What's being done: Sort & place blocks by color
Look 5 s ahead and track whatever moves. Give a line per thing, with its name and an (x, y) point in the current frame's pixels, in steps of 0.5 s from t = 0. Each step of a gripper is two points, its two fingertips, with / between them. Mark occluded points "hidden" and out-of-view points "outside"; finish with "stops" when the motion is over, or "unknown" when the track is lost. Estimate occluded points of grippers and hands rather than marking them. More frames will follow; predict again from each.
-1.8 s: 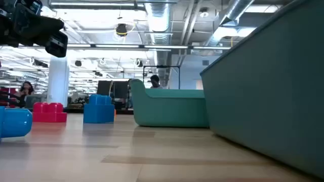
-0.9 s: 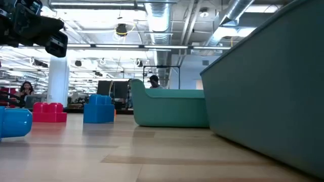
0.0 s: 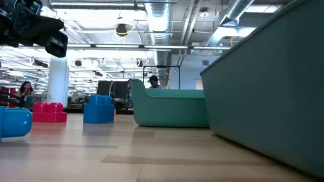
robot's right gripper: (274, 41)/(272, 43) (274, 41)/(272, 43) (274, 41)/(272, 43) (274, 41)/(272, 43) (271, 28)/(269, 30) (267, 9)/(266, 12) (260, 30)/(260, 33) (264, 43)/(263, 51) (279, 75)/(277, 79) (280, 99)/(275, 99) (282, 103)/(278, 103)

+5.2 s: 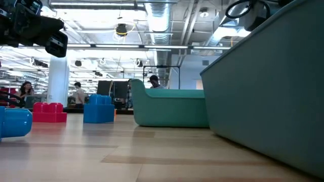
blue block: hidden hidden hidden hidden hidden hidden hidden hidden (259, 19) (287, 0) (268, 15)
robot's right gripper: (286, 105)/(280, 104) (289, 121)/(282, 116) (283, 112)/(278, 110) (291, 117)/(286, 114) (286, 128)/(282, 123) (277, 116)/(276, 115) (276, 104)/(276, 104) (252, 64)/(252, 64) (274, 19)/(274, 20) (318, 23)/(312, 28) (290, 40)/(281, 51)

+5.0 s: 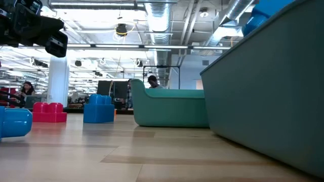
robot's left gripper: (60, 25)/(60, 25) (60, 25)/(60, 25) (60, 25)/(60, 25) (60, 25)/(60, 25) (61, 13)/(61, 13) outside (82, 20)/(82, 20) (93, 16)/(93, 16) (111, 30)/(114, 23) (108, 54)/(116, 43) (101, 85)/(113, 77)
robot's right gripper: (290, 40)/(281, 51) outside/(262, 35) outside outside outside outside outside outside outside stops

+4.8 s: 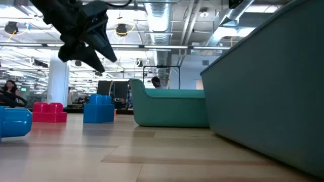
blue block: (99, 110) (99, 110) (98, 110) (98, 110) (103, 98) (116, 48) (130, 28) (144, 8) (148, 15) (160, 37) (172, 42)
robot's left gripper: (104, 72)/(115, 62) (96, 97)/(109, 93) (91, 98)/(105, 96) (89, 121)/(103, 123) (97, 113)/(100, 115) (122, 46)/(125, 44) (147, 10)/(149, 6) (148, 16)/(150, 11) (151, 23)/(152, 19) (167, 46)/(168, 42) (172, 61)/(174, 57)
robot's right gripper: outside outside outside outside outside outside outside outside outside/(205, 0) outside/(206, 4) outside/(205, 5)

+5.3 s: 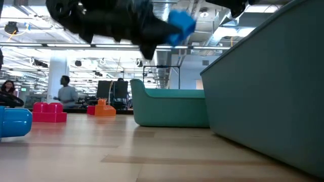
blue block: (178, 28) (217, 4) (240, 12) (264, 19) hidden hidden hidden hidden hidden hidden hidden
robot's left gripper: (184, 34)/(183, 28) (223, 14)/(222, 7) (269, 22)/(270, 13) (277, 23)/(280, 8) (233, 32)/(236, 23) (185, 7)/outside (134, 5)/outside (133, 6)/outside stops
robot's right gripper: outside/(206, 6) outside outside outside outside outside outside/(229, 1) (228, 2)/(226, 8) (240, 3)/(237, 11) (271, 31)/(259, 43) (310, 76)/(285, 78)

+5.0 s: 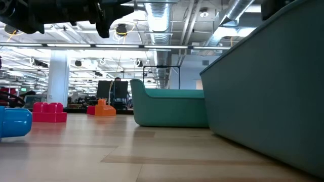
red block: hidden hidden hidden hidden hidden hidden hidden hidden hidden (208, 32) (197, 48)
robot's right gripper: (310, 76)/(285, 78) (314, 87)/(292, 89) outside/(300, 100) outside/(307, 126) outside/(317, 138) outside (321, 117)/(309, 113) (274, 89)/(268, 87) (226, 38)/(224, 42) (195, 45)/(192, 49) (188, 72)/(186, 75)

